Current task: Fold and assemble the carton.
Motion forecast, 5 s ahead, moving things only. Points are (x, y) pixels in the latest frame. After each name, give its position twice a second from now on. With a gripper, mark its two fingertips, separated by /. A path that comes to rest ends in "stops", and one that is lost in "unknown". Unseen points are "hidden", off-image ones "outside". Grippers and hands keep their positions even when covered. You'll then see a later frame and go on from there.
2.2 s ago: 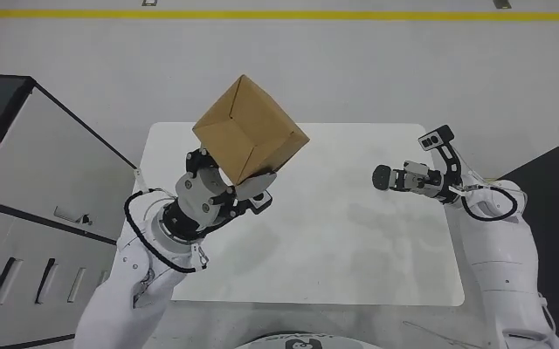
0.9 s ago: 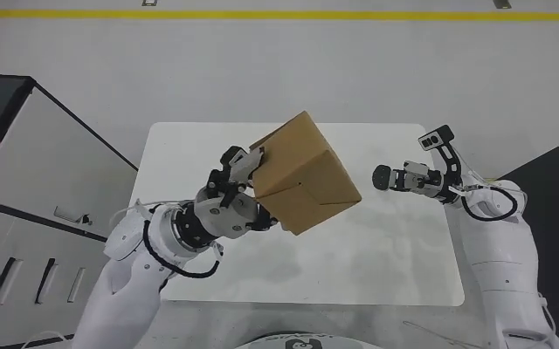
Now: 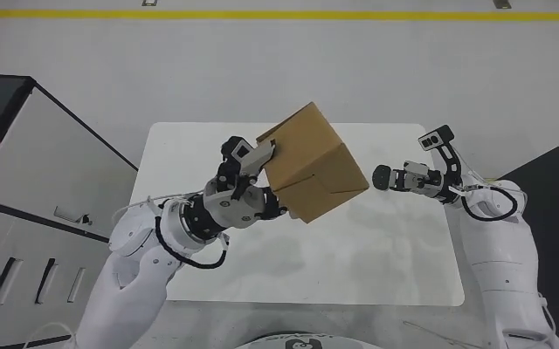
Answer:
brown cardboard carton: (312, 162) (324, 170) (325, 167) (314, 152) (303, 146) (307, 165) (320, 197) (320, 193) (315, 190) (308, 176) (302, 161)
robot's left gripper: (317, 188)/(278, 146) (325, 192)/(299, 159) (325, 186)/(303, 161) (321, 177)/(290, 154) (306, 154)/(274, 150) (304, 159)/(284, 173) (310, 178)/(309, 220) (309, 171)/(311, 223) (303, 160)/(305, 226) (289, 126)/(297, 201) (285, 120)/(296, 191)

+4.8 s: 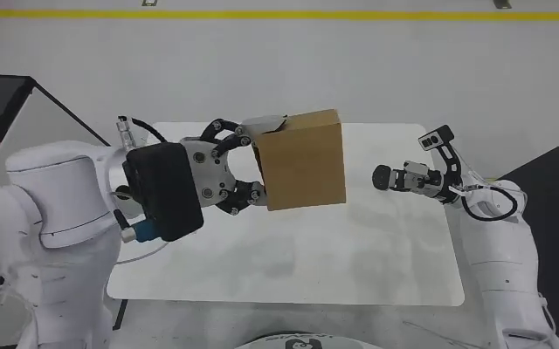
brown cardboard carton: (301, 161) (302, 161) (297, 160) (289, 158) (281, 156) (285, 155) (302, 141) (307, 134) (301, 147) (291, 168) (286, 184)
robot's left gripper: (286, 119)/(296, 193) (287, 123)/(297, 194) (287, 124)/(295, 188) (275, 128)/(287, 187) (265, 124)/(280, 183) (268, 126)/(284, 183) (293, 118)/(301, 165) (294, 116)/(301, 161) (279, 127)/(285, 170) (276, 158)/(280, 197) (279, 173)/(282, 208)

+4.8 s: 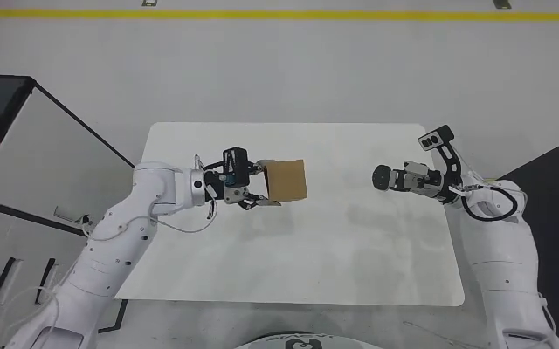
brown cardboard carton: (286, 181) (287, 189) (289, 197) (291, 203) (292, 204) (293, 203) (291, 202) stops
robot's left gripper: (277, 164)/(281, 201) (280, 178)/(282, 210) (279, 187)/(283, 217) (283, 191)/(286, 218) (285, 191)/(287, 218) (287, 190)/(289, 217) (285, 189)/(288, 215) (283, 190)/(286, 216) (276, 184)/(281, 222) (261, 179)/(268, 220) (246, 169)/(254, 212)

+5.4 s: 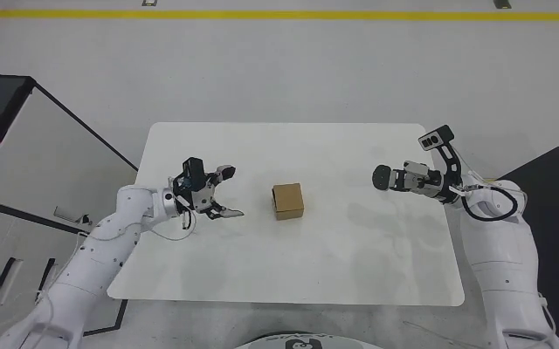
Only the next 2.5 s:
robot's left gripper: (233, 167)/(243, 216) (218, 167)/(232, 223) (207, 164)/(223, 224) stops

